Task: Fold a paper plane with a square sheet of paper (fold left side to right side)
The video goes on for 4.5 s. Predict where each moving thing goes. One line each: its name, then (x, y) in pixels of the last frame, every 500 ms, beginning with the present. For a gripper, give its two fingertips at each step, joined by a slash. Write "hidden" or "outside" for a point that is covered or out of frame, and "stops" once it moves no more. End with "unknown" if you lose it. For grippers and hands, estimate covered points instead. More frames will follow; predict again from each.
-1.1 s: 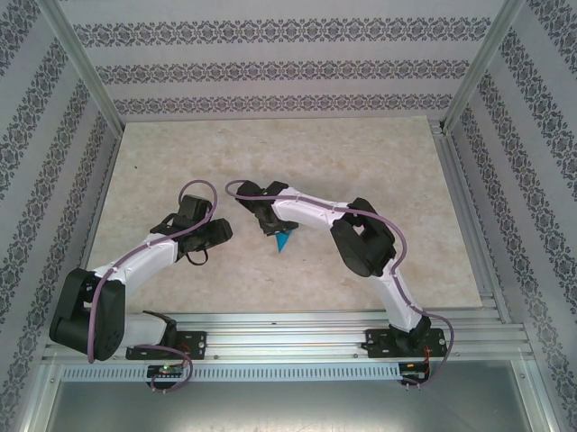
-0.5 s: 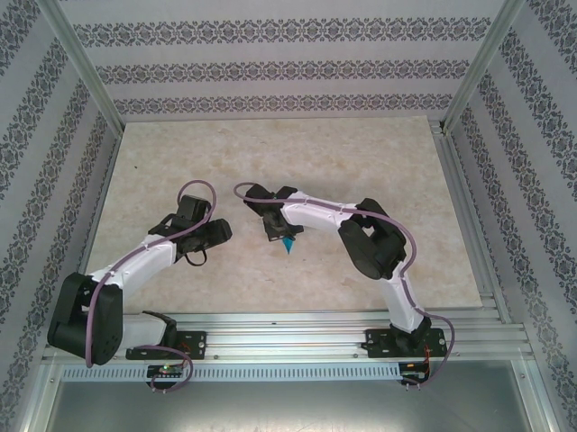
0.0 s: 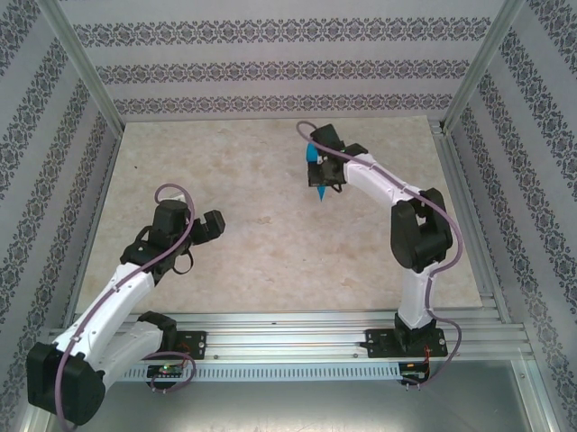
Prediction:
blue paper plane: (316, 166) (320, 156) (322, 160) stops
robot's left gripper: (189, 230)/(218, 220) (174, 239)/(205, 229) (174, 241)/(205, 232) (174, 241)/(205, 232) (174, 241)/(205, 232) (175, 242)/(207, 233) (167, 220)/(202, 214) (150, 205)/(185, 197) (150, 219)/(183, 212) (153, 203)/(186, 197)
robot's right gripper: (317, 180)/(317, 180) (322, 166)/(324, 166) (325, 172)/(330, 171) (322, 174)/(329, 174) (320, 175)/(328, 175) (319, 164)/(334, 163) (340, 175)/(364, 175) (379, 188)/(414, 196) (396, 221)/(429, 230) (382, 202)/(414, 205)

